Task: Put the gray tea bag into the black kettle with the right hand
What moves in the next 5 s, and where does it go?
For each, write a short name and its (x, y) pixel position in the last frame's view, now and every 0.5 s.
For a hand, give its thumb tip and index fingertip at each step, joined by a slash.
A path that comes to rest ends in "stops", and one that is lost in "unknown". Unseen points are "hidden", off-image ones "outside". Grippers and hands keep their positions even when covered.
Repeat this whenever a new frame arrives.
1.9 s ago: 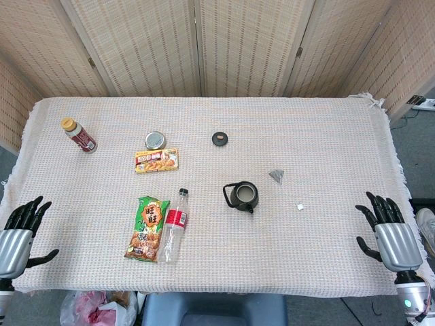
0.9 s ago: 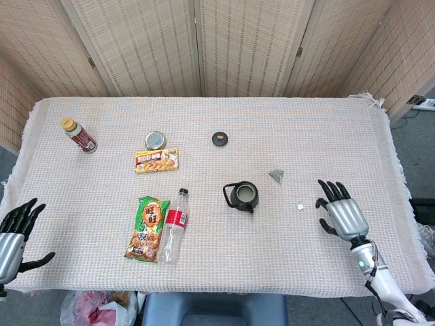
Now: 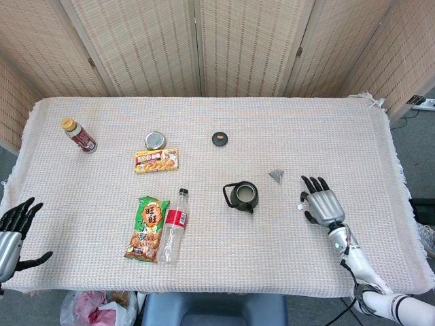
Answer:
gray tea bag: (277, 176) (277, 176) (277, 176) (277, 176) (277, 176) (277, 178) (278, 192) (267, 211) (259, 206) (253, 188) (250, 186)
left robot hand: (52, 253)/(42, 203) (51, 253)/(41, 203) (50, 252)/(40, 202) (50, 251)/(39, 202) (50, 251)/(39, 201) (51, 252)/(42, 203) (52, 253)/(43, 203) (51, 253)/(41, 204) (48, 252)/(36, 203) (45, 250)/(33, 201) (42, 250)/(29, 200)
right robot hand: (306, 213)/(302, 201) (302, 211)/(298, 200) (301, 211)/(298, 202) (300, 209)/(298, 204) (299, 207)/(297, 202) (298, 202)/(296, 197) (293, 195)/(292, 191) (282, 187)/(281, 183) (270, 181)/(268, 176) (260, 177)/(258, 172) (250, 179)/(249, 175)

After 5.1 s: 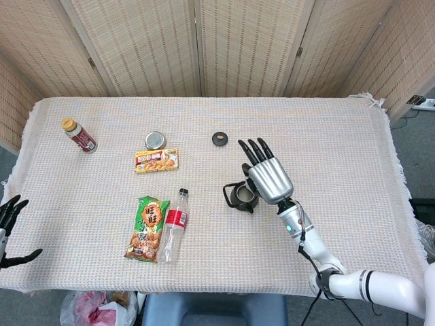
gray tea bag: (250, 187) (245, 192) stops
right robot hand: (248, 180)/(247, 175) (237, 179)/(235, 174) (239, 183)/(237, 178) (262, 206)/(260, 201) (281, 236)/(264, 208) (287, 219)/(268, 190) (276, 204)/(260, 181) (263, 208)/(249, 191) (257, 211)/(244, 195) (257, 212)/(245, 197) (257, 210)/(246, 199)

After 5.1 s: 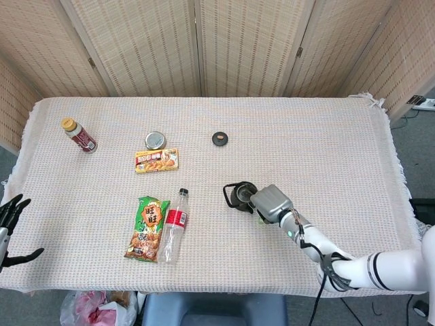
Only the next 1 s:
left robot hand: (43, 249)/(31, 200) (48, 250)/(37, 201) (51, 251)/(40, 202)
right robot hand: (257, 210)/(246, 199) (293, 214)/(278, 189) (344, 229)/(338, 196)

